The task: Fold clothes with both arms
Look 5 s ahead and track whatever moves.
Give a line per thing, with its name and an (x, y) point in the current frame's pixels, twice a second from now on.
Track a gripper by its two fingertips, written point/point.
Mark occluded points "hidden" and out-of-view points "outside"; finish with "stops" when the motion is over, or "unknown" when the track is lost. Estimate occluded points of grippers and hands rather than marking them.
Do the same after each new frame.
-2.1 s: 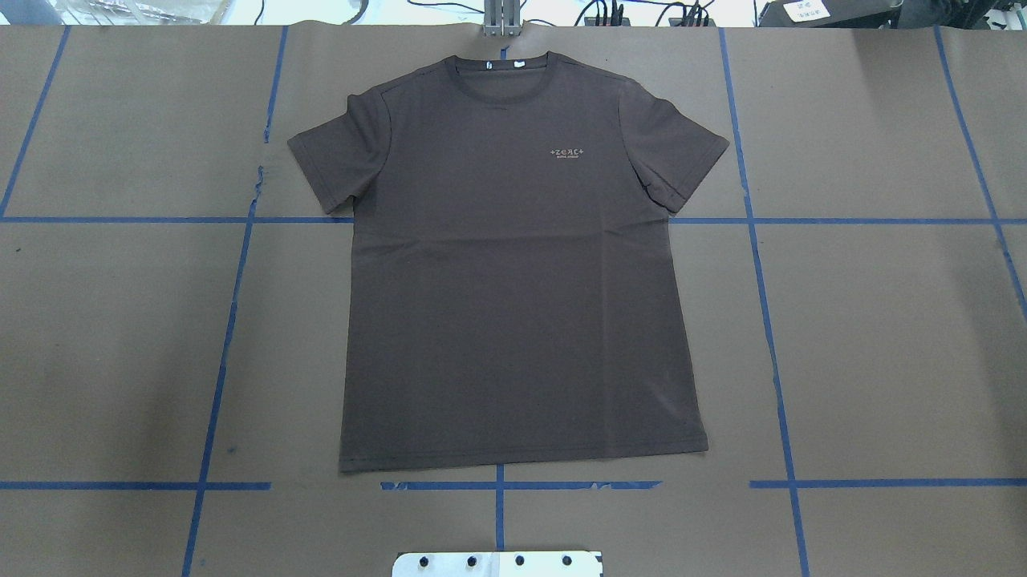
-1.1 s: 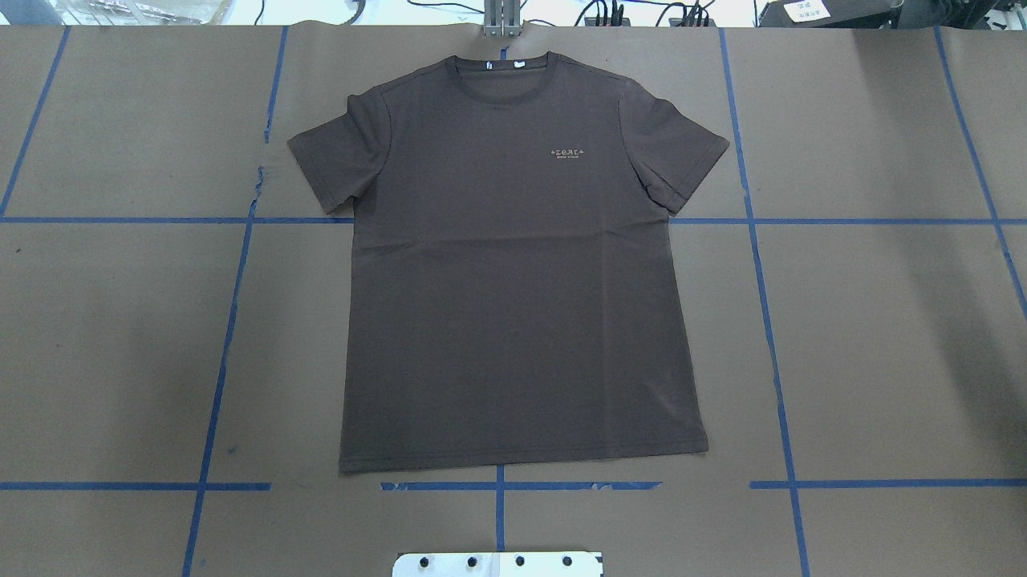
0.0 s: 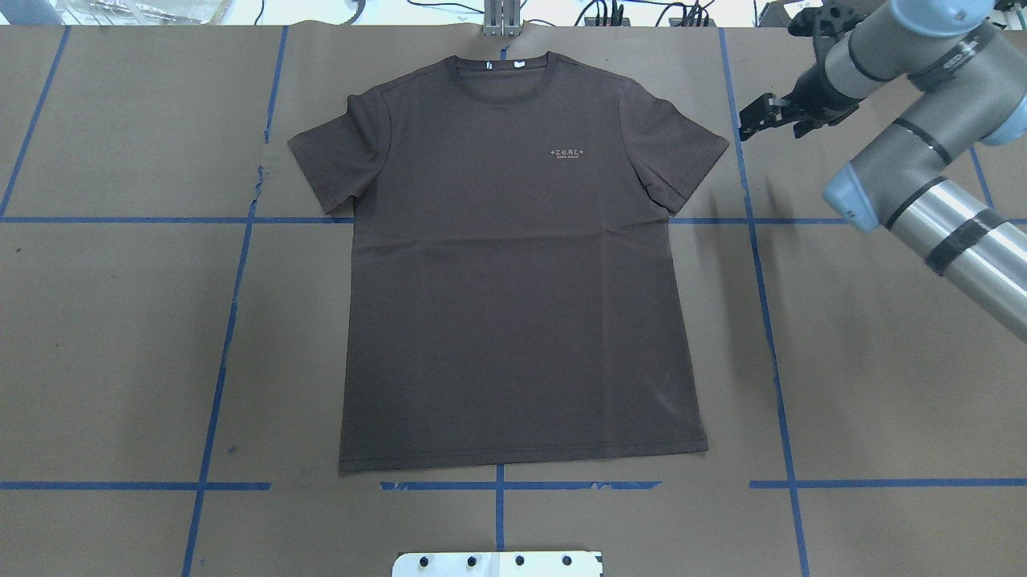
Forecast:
robot's right gripper: (745, 136)/(795, 133) (701, 147)/(751, 144) (692, 138)/(741, 135) (695, 141)/(742, 139) (701, 144)/(733, 143) (708, 139)/(708, 139) (704, 140)/(715, 139) (697, 143)/(744, 141) (698, 147)/(746, 146) (704, 150)/(734, 149) (700, 147)/(722, 146)

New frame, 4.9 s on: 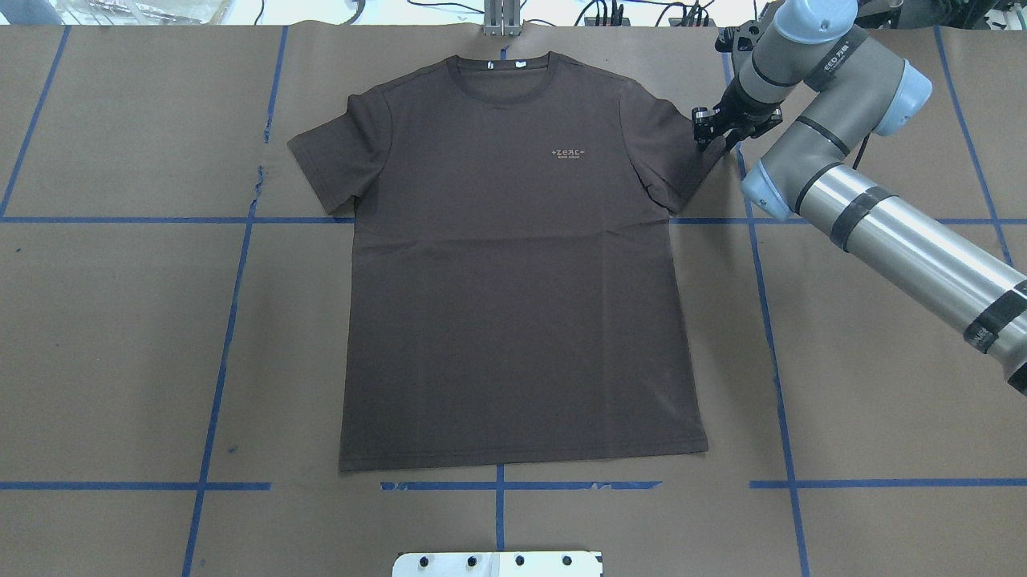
robot's left gripper: outside outside outside outside outside/(1, 19) (111, 59)/(172, 61) (231, 131)/(286, 125) (268, 152)/(320, 146) (268, 148)/(318, 143) (272, 147)/(318, 142) (283, 143)/(311, 141)
robot's right gripper: (700, 148)/(725, 147) (703, 140)/(704, 140) (648, 111)/(649, 111) (579, 127)/(580, 127) (560, 129)/(587, 128) (583, 121)/(639, 123) (688, 119)/(749, 125) (715, 128)/(779, 134) (711, 133)/(775, 139) stops

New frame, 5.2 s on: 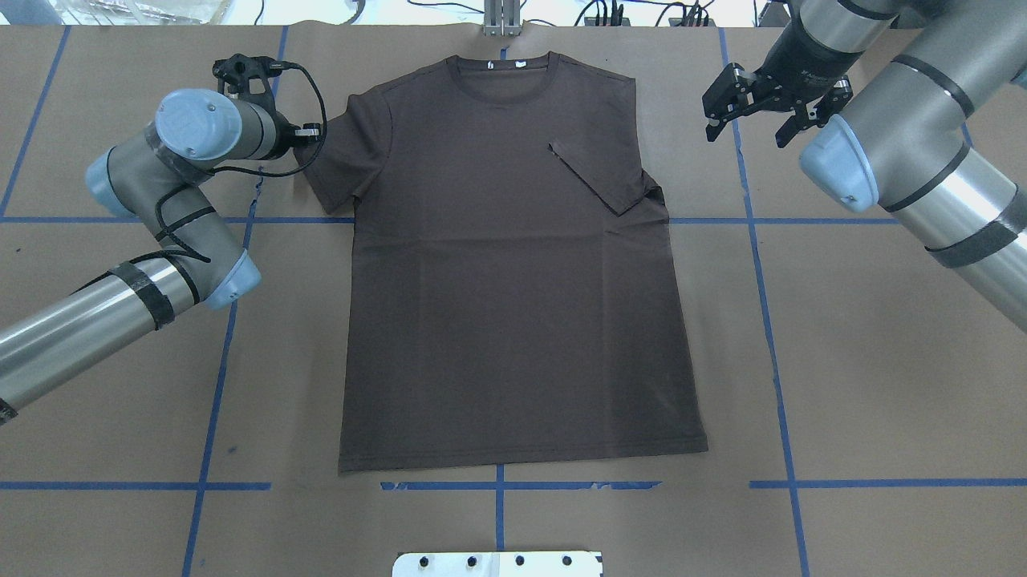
robot's left gripper: (292, 139)/(306, 139) (305, 124)/(306, 124) (371, 122)/(372, 122) (437, 142)/(438, 142) (439, 134)/(440, 133) (444, 131)/(445, 131) (441, 132)/(477, 116) (386, 156)/(439, 143) (309, 163)/(370, 158) stops
robot's right gripper: (710, 138)/(774, 143) (713, 141)/(776, 146) (715, 142)/(778, 147) (714, 140)/(778, 145) (714, 140)/(778, 145) (714, 139)/(778, 144) (723, 146)/(787, 151) (751, 214)/(814, 217) (724, 316)/(786, 324) (687, 393)/(747, 402) (674, 433)/(734, 438)

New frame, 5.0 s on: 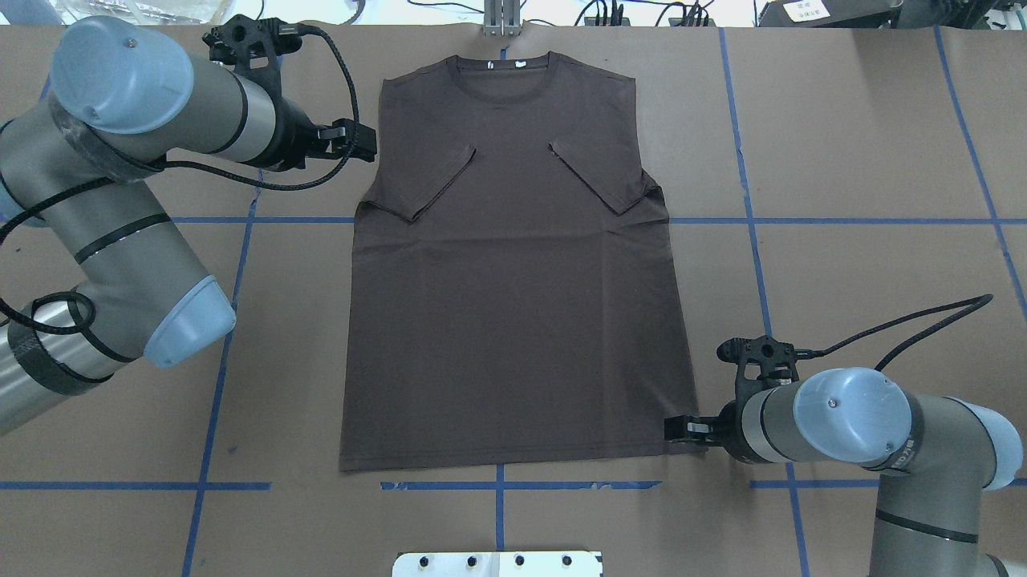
robot's left gripper: (306, 160)/(369, 154) (305, 158)/(369, 153) (304, 158)/(368, 152) (304, 159)/(368, 153) (298, 282)/(361, 260) (315, 445)/(373, 412) (316, 482)/(370, 447) (313, 481)/(365, 449) (318, 480)/(364, 452) (327, 478)/(362, 456) (349, 467)/(350, 466)
robot's right gripper: (674, 434)/(734, 439) (675, 442)/(726, 446) (688, 444)/(700, 445) (693, 443)/(694, 444) (694, 438)/(696, 438) (693, 429)/(695, 429) (693, 422)/(695, 422) (693, 421)/(695, 421) (693, 421)/(695, 421) (695, 420)/(697, 420) (702, 416)/(704, 416)

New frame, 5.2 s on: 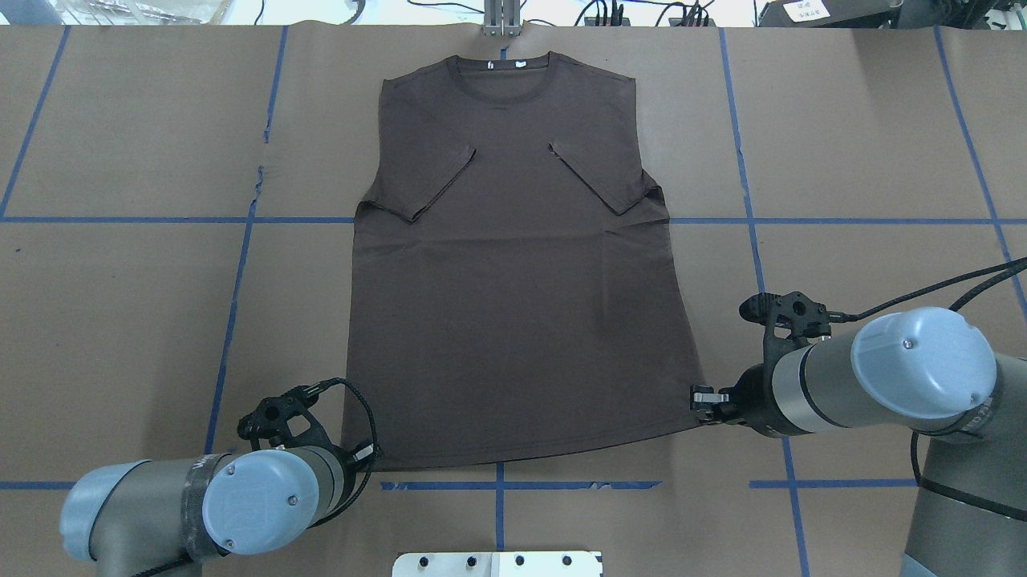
dark brown T-shirt: (517, 271) (522, 297) (526, 321) (521, 301) (516, 280) (513, 260) (513, 239) (515, 231) stops
robot's left gripper: (349, 467)/(350, 466) (346, 462)/(348, 461) (320, 505)/(321, 504) (318, 539)/(320, 539) (303, 408)/(305, 408) (314, 260)/(316, 260) (326, 162)/(327, 162) (349, 146)/(350, 146) (342, 145)/(343, 145) (349, 141)/(350, 140) (355, 139)/(356, 139)
robot's right gripper: (702, 416)/(704, 416) (707, 416)/(708, 416) (742, 470)/(743, 470) (738, 472)/(740, 473) (707, 333)/(708, 334) (682, 210)/(684, 210) (681, 162)/(682, 162) (664, 135)/(665, 136) (671, 132)/(672, 133) (665, 130)/(667, 130) (662, 133)/(663, 133)

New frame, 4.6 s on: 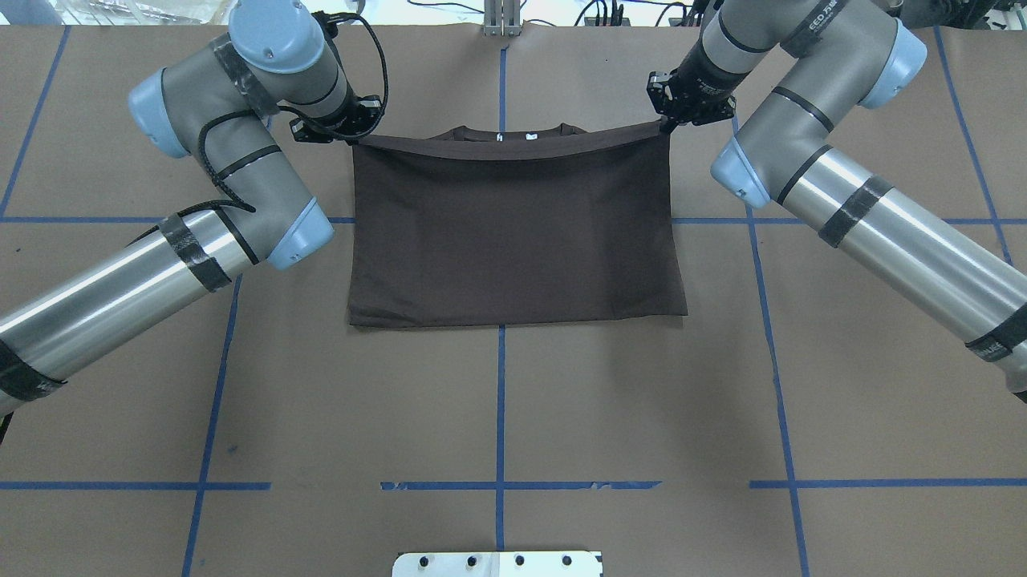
dark brown T-shirt: (515, 228) (515, 229) (515, 230) (515, 231) (515, 231) (515, 231) (515, 231) (532, 248) (552, 268) (599, 340) (626, 410)
robot's left gripper: (351, 140)/(352, 139) (355, 138)/(358, 138) (336, 139)/(387, 122) (335, 135)/(393, 116) (335, 135)/(393, 115) (332, 135)/(391, 115) (327, 137)/(387, 117) (323, 138)/(382, 118) (322, 138)/(382, 118) (321, 143)/(381, 123) (326, 152)/(387, 132)
robot's right gripper: (664, 129)/(665, 130) (661, 133)/(664, 134) (647, 130)/(686, 140) (649, 211)/(703, 224) (634, 277)/(688, 288) (642, 294)/(696, 305) (649, 306)/(696, 315) (668, 311)/(672, 312) (689, 341)/(690, 341) (737, 490)/(739, 490) outside

